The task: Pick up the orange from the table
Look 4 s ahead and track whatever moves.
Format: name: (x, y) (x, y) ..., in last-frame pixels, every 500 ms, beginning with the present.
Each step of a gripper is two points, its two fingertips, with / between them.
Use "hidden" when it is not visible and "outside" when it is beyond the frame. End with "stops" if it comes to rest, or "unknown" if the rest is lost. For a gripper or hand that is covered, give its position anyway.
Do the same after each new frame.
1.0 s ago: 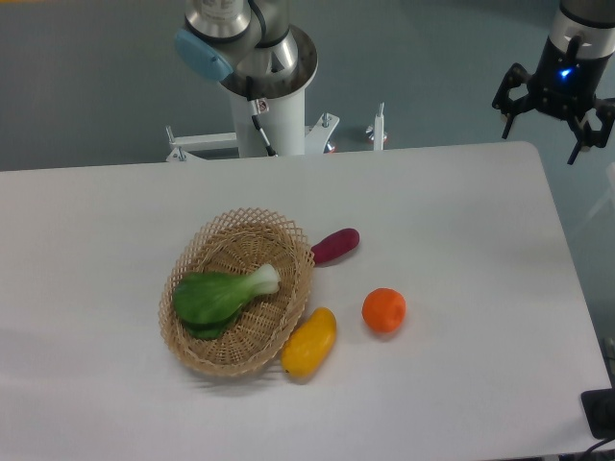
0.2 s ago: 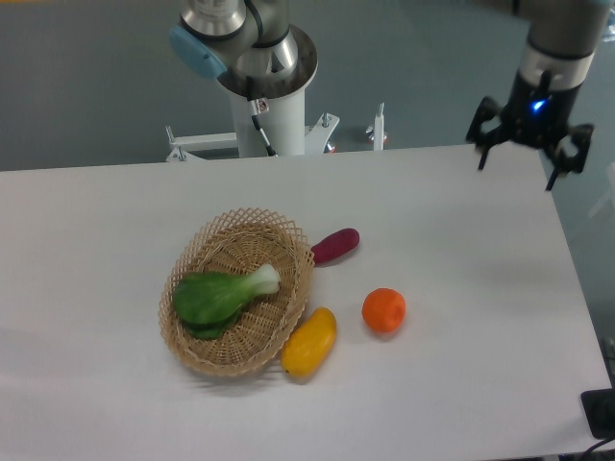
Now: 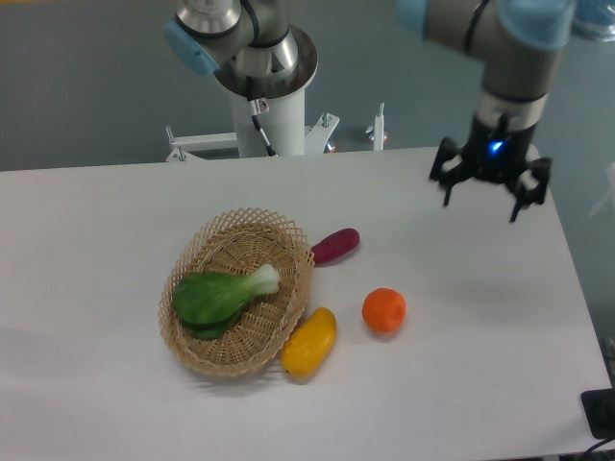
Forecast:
orange: (384, 310) (384, 310) (384, 310) (384, 310) (385, 311) (386, 313) (412, 306) (444, 281) (472, 247)
gripper: (507, 217)/(446, 202) (445, 277)/(390, 266) (415, 304)/(371, 276) (405, 312)/(364, 283) (401, 319)/(366, 295) (396, 316)/(373, 300) (421, 314)/(396, 299) (458, 285)/(428, 269) (492, 237)/(462, 221)

